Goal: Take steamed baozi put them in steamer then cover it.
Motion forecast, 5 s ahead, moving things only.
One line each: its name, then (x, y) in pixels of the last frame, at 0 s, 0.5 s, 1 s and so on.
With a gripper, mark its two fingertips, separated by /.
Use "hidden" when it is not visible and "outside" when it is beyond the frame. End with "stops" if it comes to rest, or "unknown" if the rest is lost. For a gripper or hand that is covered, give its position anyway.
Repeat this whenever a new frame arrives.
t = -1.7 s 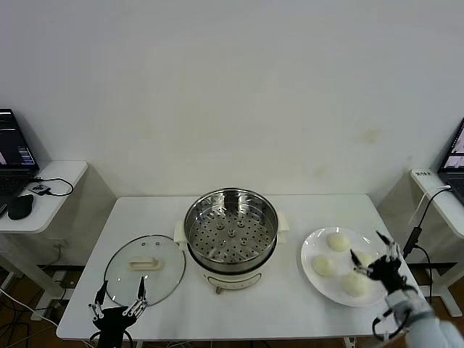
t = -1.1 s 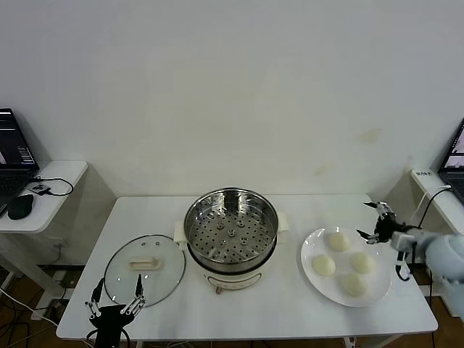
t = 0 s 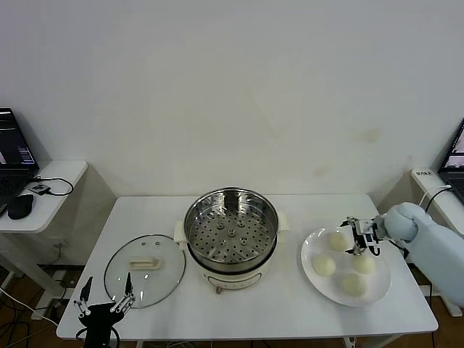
white baozi: (338, 241) (337, 240) (337, 239) (343, 226) (312, 188) (257, 182) (231, 200) (229, 207) (226, 210) stops
robot's left gripper: (91, 278)/(128, 274) (90, 278)/(127, 274) (89, 278)/(126, 274) (91, 276)/(128, 272) (92, 273)/(128, 269) (87, 274)/(124, 269) (85, 275)/(122, 270) (84, 276)/(121, 271) (84, 275)/(121, 270) (87, 271)/(124, 267) (87, 270)/(124, 266)
robot's right gripper: (341, 228)/(345, 252) (337, 233)/(339, 252) (338, 234)/(340, 251) (343, 219)/(346, 236) (303, 177)/(307, 196) (248, 178)/(257, 196) (225, 195)/(239, 207) (221, 205)/(237, 213) (217, 198)/(241, 210) (263, 181)/(281, 203) (321, 212)/(334, 239)

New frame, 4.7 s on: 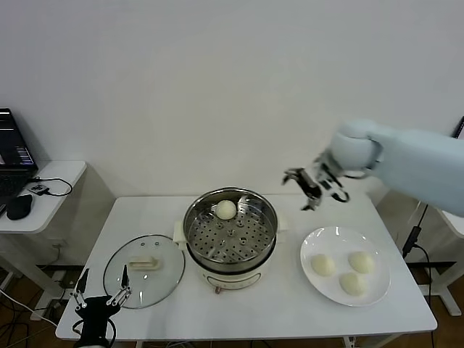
white baozi: (323, 265) (323, 265) (323, 265) (323, 265) (323, 263) (323, 250) (305, 227) (257, 209) (229, 208) (217, 218) (204, 228)
robot's right gripper: (293, 190)/(308, 215) (328, 225)/(339, 253) (331, 244)/(341, 270) (327, 252)/(335, 277) (320, 255)/(326, 274) (323, 247)/(329, 265) (312, 203)/(316, 222) (254, 188)/(257, 209) (220, 209)/(223, 228) (208, 218)/(210, 237) (211, 209)/(215, 235)

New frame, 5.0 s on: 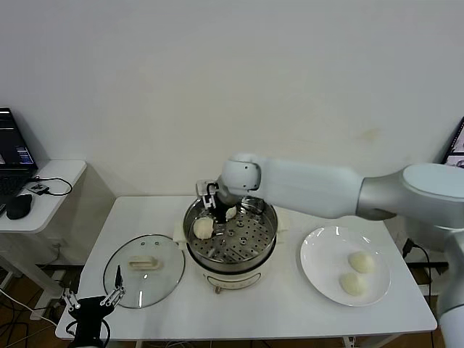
white baozi: (353, 283) (353, 283) (353, 283) (353, 283) (353, 283) (354, 283) (355, 282) (348, 258) (316, 212) (265, 205) (233, 229)
robot's right gripper: (211, 209)/(215, 235) (264, 196)/(275, 223) (331, 222)/(344, 250) (356, 255)/(369, 284) (352, 267)/(364, 296) (352, 273)/(362, 298) (353, 275)/(361, 295) (350, 256)/(356, 275) (321, 194)/(325, 213) (257, 194)/(265, 213) (226, 224)/(241, 238)

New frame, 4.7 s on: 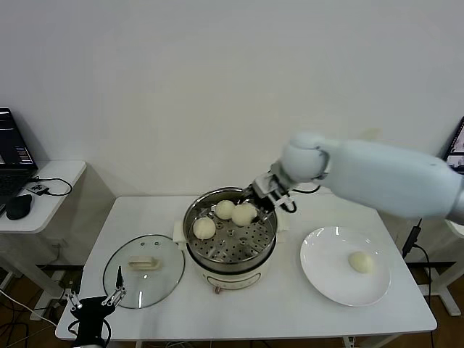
white baozi: (244, 214) (225, 239) (225, 241) (224, 243) stops
white baozi: (362, 262) (362, 262) (362, 262) (362, 262) (362, 262) (362, 262) (362, 262) (362, 261) (362, 259) (362, 241) (312, 201)
robot's right gripper: (240, 207)/(251, 225) (220, 232)/(236, 244) (215, 238)/(236, 250) (222, 217)/(246, 234) (291, 203)/(307, 228) (347, 231)/(357, 258) (364, 246)/(371, 272) (361, 249)/(365, 272) (359, 251)/(363, 270) (359, 233)/(363, 252) (310, 192)/(313, 213)

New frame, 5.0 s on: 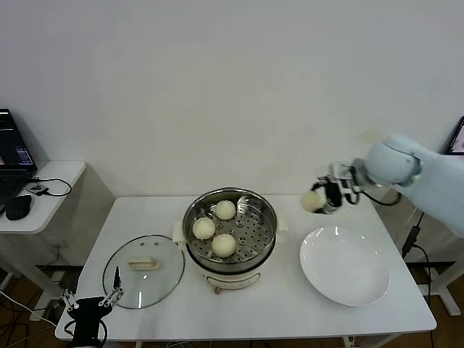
white baozi: (312, 201) (257, 204) (253, 210) (249, 217) (245, 224) stops
robot's left gripper: (79, 272)/(116, 268) (77, 271)/(114, 266) (75, 271)/(113, 266) (74, 272)/(112, 267) (74, 269)/(111, 265) (72, 267)/(109, 264) (78, 263)/(107, 272) (113, 266)/(126, 281) (127, 253)/(136, 268) (132, 244)/(139, 260) (138, 238)/(144, 253)
robot's right gripper: (310, 192)/(313, 213) (260, 196)/(261, 217) (247, 212)/(249, 232) (247, 209)/(247, 235) (256, 192)/(252, 220) (271, 168)/(251, 192) (342, 212)/(313, 221) (381, 244)/(348, 246) (398, 256)/(363, 257) (395, 264)/(361, 264) (391, 269)/(358, 269)

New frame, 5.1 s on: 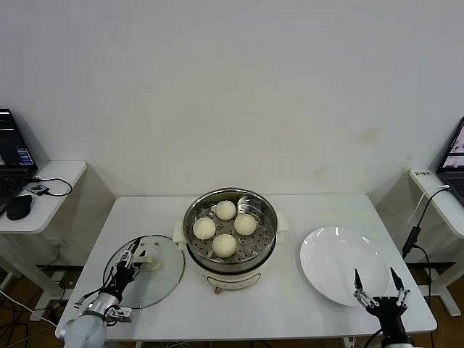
glass lid with cream handle: (144, 271) (139, 271) (128, 265) (107, 245) (144, 228) (182, 225) (208, 220) (223, 223) (230, 225) stops
robot's left gripper: (138, 238)/(144, 252) (139, 245)/(141, 249) (126, 241)/(127, 242) (102, 219)/(103, 220) (132, 198)/(134, 200) (174, 195)/(175, 197) (203, 191)/(204, 193) (222, 192)/(222, 194) (228, 194)/(228, 196) (230, 196)/(230, 198) (231, 195)/(232, 202)
robot's right gripper: (390, 269)/(357, 269) (384, 269)/(351, 271) (379, 269)/(347, 271) (376, 268)/(343, 271) (374, 269)/(341, 272) (358, 273)/(327, 278) (351, 278)/(321, 283) (349, 280)/(319, 286) (347, 281)/(317, 287) (344, 282)/(314, 288) (342, 282)/(312, 289)

